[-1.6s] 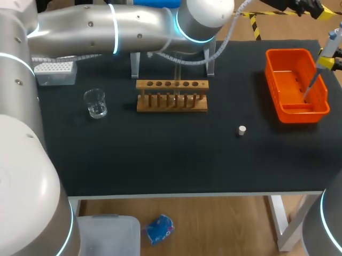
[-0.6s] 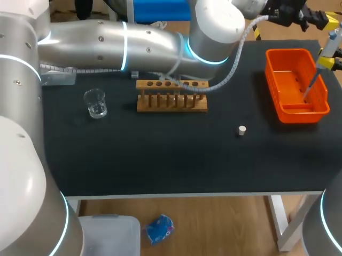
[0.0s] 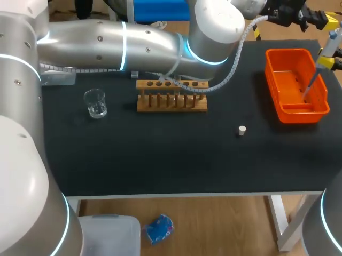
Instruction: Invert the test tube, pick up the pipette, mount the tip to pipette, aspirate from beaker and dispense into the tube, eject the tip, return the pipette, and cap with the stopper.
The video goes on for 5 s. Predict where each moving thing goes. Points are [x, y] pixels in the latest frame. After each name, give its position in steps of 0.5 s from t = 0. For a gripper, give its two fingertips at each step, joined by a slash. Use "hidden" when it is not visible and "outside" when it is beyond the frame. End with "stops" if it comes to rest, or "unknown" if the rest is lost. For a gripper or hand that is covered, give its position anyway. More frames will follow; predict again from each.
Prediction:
clear pipette tip: [306, 92] [305, 92] [305, 92] [306, 93] [307, 93] [307, 93] [314, 97] [314, 96] [312, 96] stops
robot's left gripper: [338, 23]/[338, 23] [339, 22]/[339, 22] [341, 25]/[341, 25] [340, 29]/[340, 29] [339, 30]/[339, 30] [337, 28]/[337, 28] [338, 34]/[338, 34] [338, 29]/[338, 29] [334, 25]/[335, 25] [334, 21]/[334, 21] [333, 29]/[333, 29]

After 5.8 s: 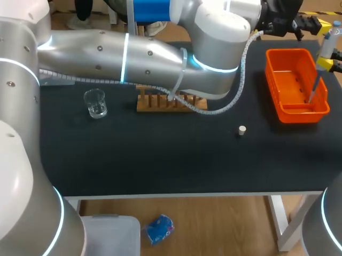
robot's left gripper: [331, 26]/[331, 26] [335, 25]/[335, 25] [338, 24]/[338, 24] [335, 22]/[335, 22] [332, 27]/[332, 27] [333, 30]/[333, 30] [333, 33]/[333, 33] [331, 27]/[331, 27] [333, 31]/[333, 31] [333, 36]/[333, 36] [330, 27]/[330, 27]

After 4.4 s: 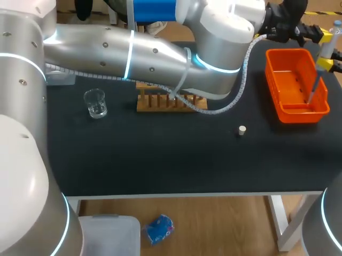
clear pipette tip: [311, 97] [313, 97] [313, 97] [314, 98] [315, 101] [301, 109] stops
robot's left gripper: [332, 36]/[332, 36] [330, 29]/[330, 29] [329, 28]/[329, 28] [330, 30]/[330, 30] [329, 35]/[329, 35] [330, 37]/[330, 37] [330, 23]/[330, 23] [325, 10]/[329, 16] [298, 28]/[309, 46] [279, 53]/[294, 70] [272, 53]/[286, 74]

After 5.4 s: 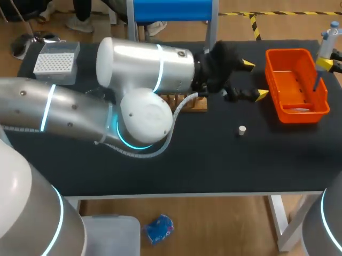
grey and blue pipette: [325, 53] [309, 61] [293, 69] [288, 74] [275, 84] [262, 89] [250, 92] [242, 96] [239, 98] [237, 100] [234, 98]
robot's left gripper: [255, 68]/[267, 91] [251, 74]/[263, 97] [250, 73]/[262, 97] [249, 74]/[260, 97] [244, 80]/[254, 103] [231, 78]/[241, 102] [229, 79]/[238, 103] [228, 80]/[238, 103] [227, 79]/[237, 104] [231, 77]/[240, 102] [231, 77]/[240, 102]
robot's right gripper: [316, 59]/[316, 53] [289, 77]/[286, 71] [281, 77]/[279, 71] [279, 80]/[277, 75] [267, 92]/[264, 86] [253, 93]/[250, 88] [240, 100]/[237, 94] [233, 104]/[230, 98] [232, 105]/[229, 99] [231, 107]/[228, 101] [230, 104]/[227, 98]

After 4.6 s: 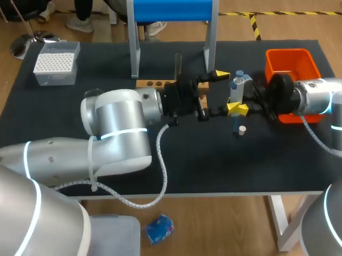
grey and blue pipette: [237, 100] [233, 98] [230, 94] [230, 93] [230, 94] [230, 94] [230, 94] [226, 92] [218, 86] [202, 77] [184, 64]
robot's left gripper: [231, 77]/[240, 102] [231, 77]/[240, 102] [231, 78]/[239, 101] [233, 83]/[237, 95] [234, 85]/[236, 92] [234, 85]/[236, 92] [234, 85]/[236, 92] [228, 83]/[231, 90] [219, 80]/[222, 88] [209, 74]/[213, 81] [182, 55]/[188, 62]
robot's right gripper: [230, 108]/[227, 102] [229, 105]/[226, 99] [225, 102]/[221, 96] [224, 101]/[220, 95] [225, 103]/[219, 92] [237, 108]/[226, 86] [258, 110]/[252, 87] stops

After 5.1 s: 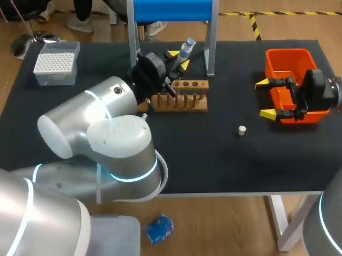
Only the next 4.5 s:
grey and blue pipette: [180, 61] [172, 60] [163, 60] [154, 56] [144, 42] [138, 25] [138, 20] stops
robot's left gripper: [182, 54]/[188, 60] [177, 58]/[183, 64] [160, 52]/[167, 56] [157, 52]/[164, 56] [141, 33]/[148, 36] [136, 15]/[143, 18] [136, 8]/[143, 11] stops
robot's right gripper: [258, 112]/[253, 88] [258, 112]/[253, 88] [258, 112]/[253, 88] [258, 112]/[253, 88] [254, 104]/[250, 81] [238, 93]/[237, 71] [231, 88]/[229, 66] [224, 71]/[226, 52] [202, 54]/[209, 36] [200, 49]/[206, 32]

